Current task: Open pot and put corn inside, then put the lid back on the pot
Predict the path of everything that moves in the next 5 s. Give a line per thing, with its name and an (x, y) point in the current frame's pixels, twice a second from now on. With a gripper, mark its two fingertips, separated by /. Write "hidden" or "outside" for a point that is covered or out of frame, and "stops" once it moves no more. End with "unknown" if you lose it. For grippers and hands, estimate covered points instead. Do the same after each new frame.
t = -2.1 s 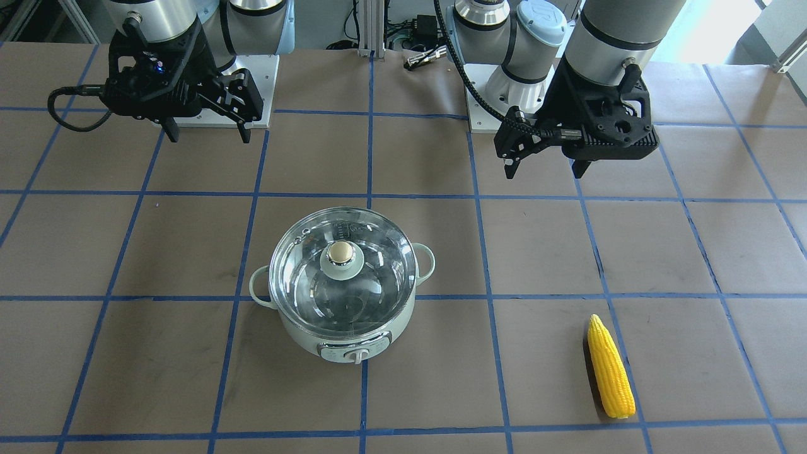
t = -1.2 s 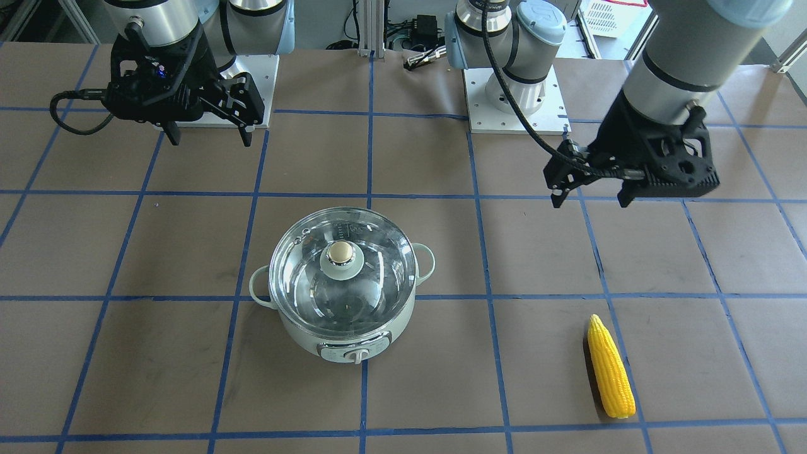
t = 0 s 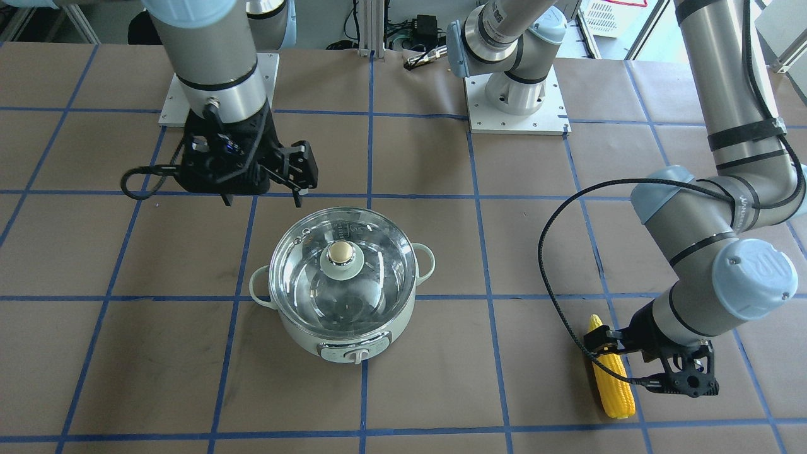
glass pot lid with knob: (343, 267) (343, 267) (343, 267) (342, 267) (342, 267) (320, 256) (286, 238) (198, 199) (160, 176) (155, 166) (155, 164)
yellow corn cob: (610, 367) (610, 367) (612, 366) (615, 364) (618, 361) (606, 337) (586, 300) (495, 265) (416, 256) (363, 261) (345, 273)
robot's left gripper: (639, 362)/(590, 360) (629, 377)/(581, 371) (626, 379)/(579, 372) (625, 377)/(586, 373) (618, 375)/(597, 373) (633, 343)/(616, 343) (609, 301)/(591, 302) (503, 268)/(485, 269) (409, 251)/(390, 250) (366, 266)/(348, 263) (349, 274)/(331, 270)
robot's right gripper: (295, 207)/(231, 205) (350, 257)/(292, 253) (356, 267)/(301, 263) (361, 266)/(308, 262) (356, 267)/(314, 264) (350, 268)/(321, 266) (327, 241)/(294, 240) (190, 178)/(153, 175) (159, 160)/(122, 156) (157, 152)/(121, 148) (157, 150)/(120, 145)

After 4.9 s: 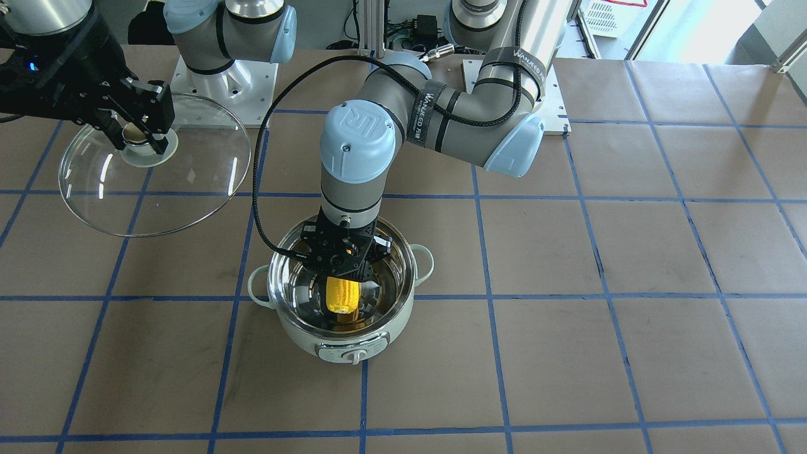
glass pot lid with knob: (155, 164) (154, 164) (171, 172) (229, 198) (286, 226) (336, 266) (334, 272) (338, 269) stops
yellow corn cob: (344, 271) (349, 280) (352, 287) stops
robot's left gripper: (348, 273)/(331, 270) (365, 271)/(324, 262) (407, 263)/(353, 253) (512, 242)/(453, 232) (598, 207)/(534, 201) (599, 196)/(535, 194) (598, 194)/(535, 192) (598, 193)/(535, 191) (596, 194)/(533, 191) (595, 192)/(533, 190) (595, 185)/(533, 183)
robot's right gripper: (157, 150)/(120, 146) (156, 149)/(119, 145) (156, 150)/(119, 146) (170, 156)/(134, 152) (301, 213)/(267, 211) (357, 256)/(326, 254) (341, 268)/(311, 265) (343, 267)/(313, 263) (349, 265)/(320, 262) stops

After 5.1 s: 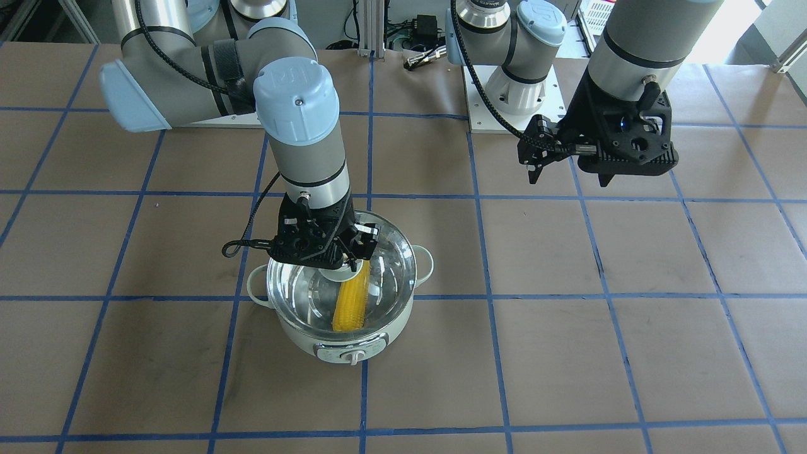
robot's left gripper: (595, 184)/(533, 182) (595, 184)/(533, 182) (594, 187)/(532, 185) (593, 191)/(531, 189) (593, 191)/(531, 190) (594, 189)/(532, 188) (593, 189)/(531, 188) (592, 192)/(530, 191) (602, 191)/(540, 192) (609, 191)/(547, 194) (608, 189)/(547, 195)
robot's right gripper: (351, 270)/(321, 267) (350, 270)/(321, 266) (349, 269)/(321, 266) (349, 269)/(321, 266) (353, 269)/(307, 262) (329, 241)/(270, 233) (245, 148)/(179, 141) (218, 125)/(151, 116) stops

